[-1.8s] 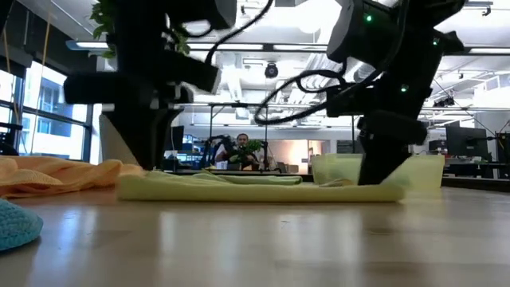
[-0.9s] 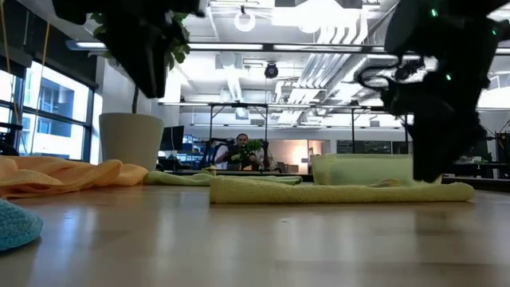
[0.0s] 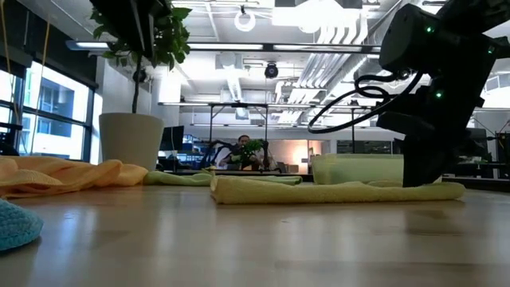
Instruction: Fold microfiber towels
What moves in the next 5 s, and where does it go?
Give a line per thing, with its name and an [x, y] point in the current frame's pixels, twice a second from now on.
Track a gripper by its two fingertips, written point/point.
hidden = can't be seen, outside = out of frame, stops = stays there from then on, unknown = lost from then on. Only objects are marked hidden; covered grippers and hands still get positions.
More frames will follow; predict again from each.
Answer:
yellow towel: [337, 192] [379, 182] [370, 173] [360, 167] [346, 174] [339, 189] [339, 189] [339, 189] [340, 189] [341, 188] [360, 176]
robot's left gripper: [148, 42]/[140, 38] [147, 20]/[139, 15] [118, 18]/[111, 12] [102, 27]/[94, 23] [96, 19]/[85, 15] stops
robot's right gripper: [410, 202]/[413, 202] [436, 163]/[436, 163] [389, 115]/[389, 115] [341, 141]/[341, 141] [310, 148]/[313, 148] [323, 134]/[334, 133] [382, 151]/[389, 148] [357, 173]/[370, 179] [348, 189]/[363, 197] [346, 195]/[354, 198] [351, 181]/[351, 181]

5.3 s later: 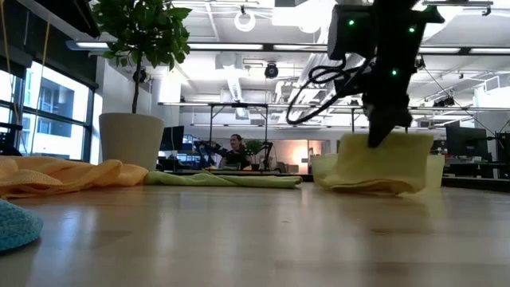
yellow towel: [379, 164] [379, 151] [367, 156] [366, 167] [367, 174] stops
green towel: [222, 180] [222, 180] [222, 180] [222, 180] [222, 180] [222, 180] [222, 180] [224, 181] [257, 187] [267, 188] [270, 188]
robot's left gripper: [95, 19]/[85, 13] [95, 19]/[86, 13] [98, 18]/[90, 13] [100, 18]/[92, 14] [119, 31]/[114, 29] [124, 41]/[121, 39] [118, 42]/[115, 39] [117, 43]/[114, 39] [118, 38]/[115, 33] [133, 36]/[128, 31] [138, 40]/[134, 36]
robot's right gripper: [372, 146]/[371, 146] [363, 134]/[363, 134] [347, 145]/[346, 145] [343, 151]/[341, 145] [322, 134]/[324, 128] [282, 127]/[287, 128] [257, 155]/[266, 157] [269, 192]/[276, 192] [342, 157]/[342, 161] [366, 179]/[372, 181] [370, 198]/[375, 200]

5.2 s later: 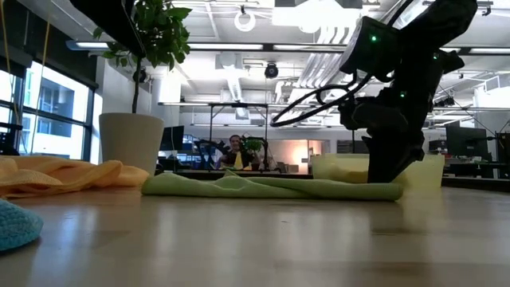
green towel: [271, 188] [295, 179] [301, 182] [307, 185] [311, 188] [304, 187] [301, 187] [296, 180] [287, 168] [267, 140] [274, 127]
robot's left gripper: [142, 43]/[139, 40] [176, 48]/[173, 46] [231, 97]/[228, 98] [282, 149]/[281, 153] [291, 151]/[289, 156] [285, 157]/[284, 160] [284, 171]/[282, 175] [281, 174]/[281, 174] [252, 114]/[252, 114] [222, 50]/[222, 50] [209, 42]/[209, 42]
robot's right gripper: [372, 198]/[373, 198] [351, 135]/[351, 135] [373, 121]/[373, 121] [413, 169]/[413, 169] [402, 170]/[402, 170] [366, 165]/[366, 165] [357, 162]/[357, 162] [353, 157]/[353, 157] [360, 135]/[360, 135] [346, 83]/[346, 83] [333, 78]/[333, 78]

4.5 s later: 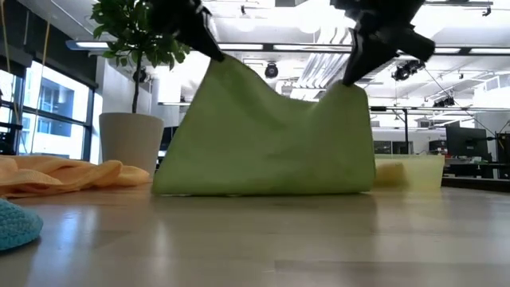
green towel: [267, 140] [274, 127] [268, 136] [262, 144] [255, 154] [247, 165] [239, 177] [233, 186] [234, 186] [234, 185] [226, 187]
robot's left gripper: [222, 50]/[222, 50] [209, 42]/[209, 42] [206, 20]/[206, 20] [198, 33]/[198, 33] [186, 88]/[186, 88] [160, 130]/[160, 130] [111, 156]/[111, 156] [103, 158]/[103, 158] [107, 157]/[107, 157] [112, 156]/[112, 156] [87, 152]/[87, 152]
robot's right gripper: [346, 83]/[346, 83] [333, 78]/[333, 78] [314, 64]/[314, 64] [305, 68]/[305, 68] [308, 117]/[308, 117] [314, 135]/[317, 131] [313, 173]/[312, 168] [328, 158]/[321, 157] [309, 173]/[309, 172] [376, 140]/[366, 159] [322, 170]/[319, 169]

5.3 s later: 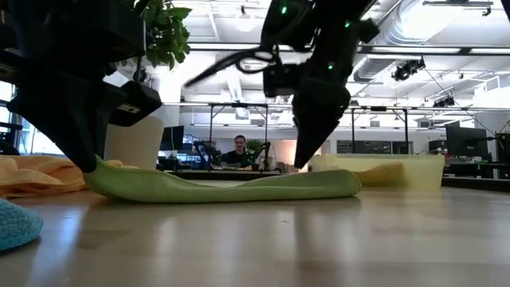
green towel: [222, 187] [226, 187] [218, 190] [212, 193] [213, 193] [214, 193] [214, 194] [212, 194] [213, 194] [218, 192] [228, 176]
robot's left gripper: [90, 152]/[90, 152] [97, 153]/[97, 153] [57, 144]/[57, 144] [85, 147]/[85, 147] [83, 147]/[83, 147] [86, 144]/[86, 144] [87, 143]/[86, 143] [76, 142]/[75, 142] [75, 142]/[74, 142] [76, 142]/[75, 142] [127, 146]/[127, 146]
robot's right gripper: [297, 168]/[297, 167] [343, 151]/[335, 166] [341, 176]/[334, 174] [341, 174]/[335, 182] [393, 178]/[377, 184] [333, 174]/[328, 179] [341, 179]/[335, 186] [352, 186]/[344, 190] [350, 194]/[342, 197] [368, 202]/[368, 202] [339, 158]/[339, 158]

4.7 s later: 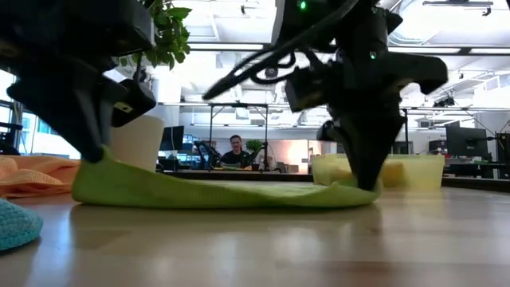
green towel: [222, 191] [231, 173] [237, 178] [237, 181] [236, 184] [236, 185] [245, 187] [250, 187] [249, 187] [267, 183] [299, 176]
robot's left gripper: [98, 142]/[98, 142] [141, 151]/[141, 151] [170, 141]/[170, 141] [164, 144]/[164, 144] [164, 141]/[164, 144] [153, 158]/[150, 163] [154, 179]/[154, 181] [166, 171]/[167, 169] [203, 119]/[202, 114] [199, 99]/[196, 94] [167, 121]/[163, 120]
robot's right gripper: [366, 192]/[366, 192] [327, 159]/[327, 159] [315, 155]/[315, 155] [303, 153]/[303, 153] [311, 159]/[317, 154] [365, 157]/[369, 148] [351, 171]/[361, 172] [327, 176]/[344, 184] [313, 193]/[327, 196] [322, 196]/[323, 196] [361, 177]/[361, 177]

